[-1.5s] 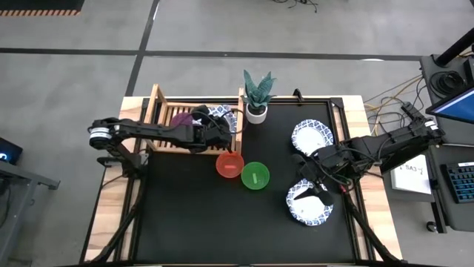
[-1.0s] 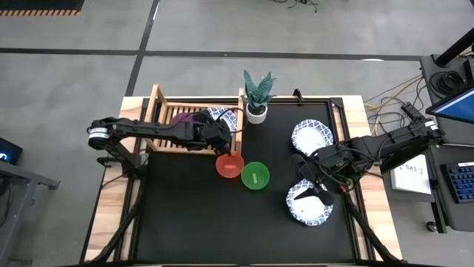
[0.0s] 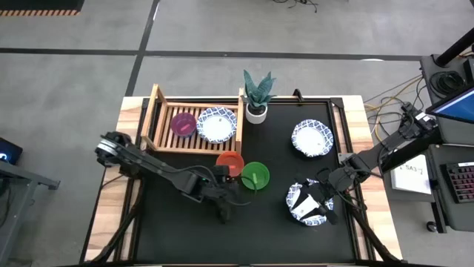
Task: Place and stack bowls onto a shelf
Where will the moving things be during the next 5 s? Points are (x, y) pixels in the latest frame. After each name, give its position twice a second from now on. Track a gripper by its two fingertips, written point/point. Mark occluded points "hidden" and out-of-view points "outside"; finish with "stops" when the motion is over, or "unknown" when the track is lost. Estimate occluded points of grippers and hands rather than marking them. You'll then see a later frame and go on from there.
red bowl: (230, 164) (229, 165) (228, 167) (227, 168) (227, 168) (219, 160) (205, 148) (188, 132) (181, 121) stops
left gripper: (227, 178)/(227, 193) (228, 176)/(228, 187) (228, 173)/(228, 180) (227, 173)/(227, 177) (226, 172)/(226, 176) (218, 165)/(218, 169) (205, 153)/(205, 156) (189, 137)/(190, 141) (183, 127)/(185, 130) stops

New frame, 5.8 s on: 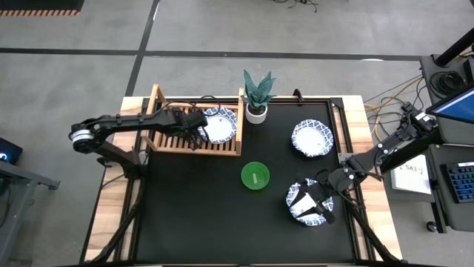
blue patterned paper bowl: (313, 138) (313, 138) (313, 138) (313, 138) (313, 138) (308, 139) (287, 154) (280, 187) (273, 220) (271, 227) (270, 226)
left gripper: (183, 126)/(188, 134) (201, 148)/(205, 156) (220, 171)/(222, 177) (231, 179)/(233, 185) (237, 177)/(241, 183) (238, 179)/(241, 184) (237, 184)/(240, 190) (240, 197)/(241, 206) (243, 210)/(242, 223) (250, 216)/(246, 231) (253, 223)/(252, 229)
right gripper: (289, 206)/(296, 217) (292, 184)/(296, 198) (294, 162)/(296, 178) (298, 150)/(299, 165) (302, 145)/(304, 158) (302, 150)/(302, 154) (293, 160)/(291, 164) (292, 191)/(292, 194) (291, 222)/(292, 225) (291, 228)/(293, 231) (289, 228)/(293, 231)

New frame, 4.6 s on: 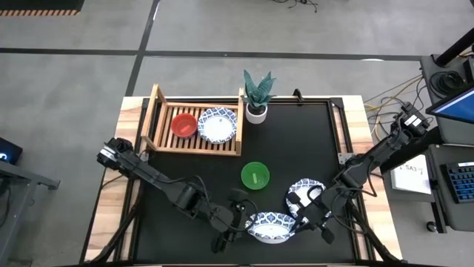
blue patterned paper bowl: (271, 227) (270, 225) (256, 202) (228, 148) (214, 117) (218, 121) stops
left gripper: (252, 217)/(247, 232) (253, 225)/(253, 228) (243, 209)/(243, 213) (223, 160)/(223, 164) (213, 132)/(214, 135) (217, 133)/(218, 136) (224, 142)/(224, 150) (230, 152)/(231, 163) (237, 161)/(238, 177) (252, 180)/(251, 195) (253, 179)/(253, 190)
right gripper: (291, 228)/(293, 231) (288, 228)/(293, 231) (290, 211)/(301, 222) (291, 203)/(299, 215) (292, 198)/(298, 210) stops

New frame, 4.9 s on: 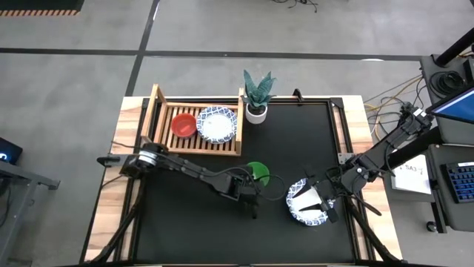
green bowl: (255, 176) (252, 176) (240, 176) (222, 144) (187, 127) (180, 116) (181, 119) (182, 119) hidden (183, 124) (183, 124)
left gripper: (254, 178)/(254, 191) (251, 181)/(251, 185) (238, 182)/(238, 186) (220, 151)/(220, 155) (187, 133)/(188, 136) (183, 123)/(184, 126) (184, 125)/(185, 128) (184, 125)/(187, 130) (182, 122)/(192, 134) (204, 151)/(208, 165) (226, 182)/(226, 196)

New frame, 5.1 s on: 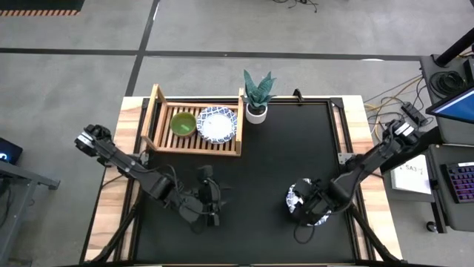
blue patterned paper bowl: (310, 202) (307, 197) (291, 201) (274, 213) (261, 225) (257, 221) (243, 204) (218, 155) (209, 122) (217, 122) (216, 123)
left gripper: (231, 188)/(230, 202) (234, 190)/(232, 204) (239, 193)/(236, 208) (244, 202)/(241, 219) (248, 215)/(245, 233) (251, 222)/(248, 232) (236, 209)/(236, 213) (213, 167)/(213, 171) (209, 135)/(210, 139) (215, 133)/(216, 138) (214, 131)/(216, 143)
right gripper: (294, 200)/(293, 214) (298, 204)/(296, 208) (290, 206)/(288, 210) (280, 215)/(279, 219) (274, 225)/(274, 229) (269, 219)/(270, 226) (273, 214)/(277, 227) (283, 209)/(291, 223) stops

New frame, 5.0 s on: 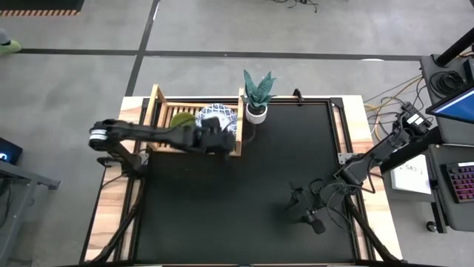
left gripper: (214, 131)/(216, 143) (204, 139)/(204, 147) (193, 147)/(192, 152) (186, 153)/(184, 156) (185, 158)/(183, 160) stops
right gripper: (286, 208)/(294, 222) (295, 190)/(303, 204) (305, 172)/(313, 186) (312, 162)/(318, 176) (311, 159)/(312, 174) (313, 152)/(308, 168) (308, 152)/(305, 166) (303, 153)/(302, 165) stops

